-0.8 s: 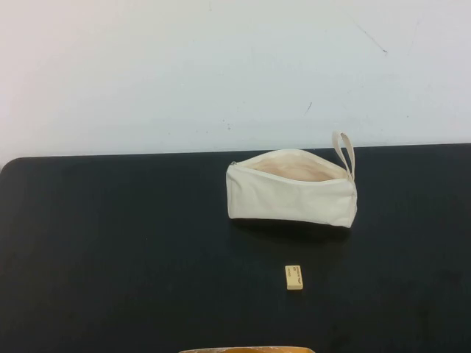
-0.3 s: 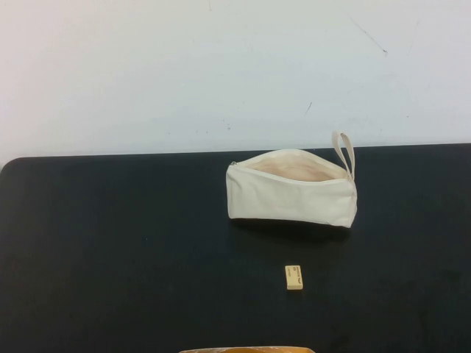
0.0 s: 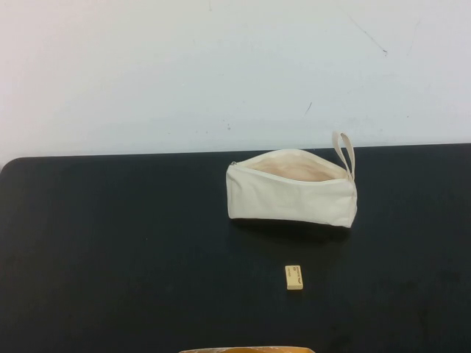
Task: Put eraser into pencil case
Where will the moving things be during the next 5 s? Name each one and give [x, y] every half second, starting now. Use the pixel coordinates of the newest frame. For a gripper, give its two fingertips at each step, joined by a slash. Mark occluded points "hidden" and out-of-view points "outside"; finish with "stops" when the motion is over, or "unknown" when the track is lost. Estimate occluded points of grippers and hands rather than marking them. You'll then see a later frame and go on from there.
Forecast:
robot's right gripper: outside outside outside outside outside outside [425, 246]/[425, 246] [317, 266]/[317, 266] [307, 254]/[307, 254] [280, 281]/[304, 270] [282, 281]/[294, 276]

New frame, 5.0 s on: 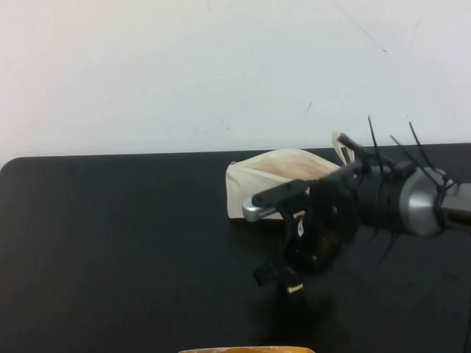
robot's right gripper: [282, 281]/[294, 276] [267, 151]/[278, 142] [284, 163]/[310, 141] [364, 67]/[365, 66] [455, 63]/[455, 63] [409, 107]/[409, 107] outside outside outside outside outside

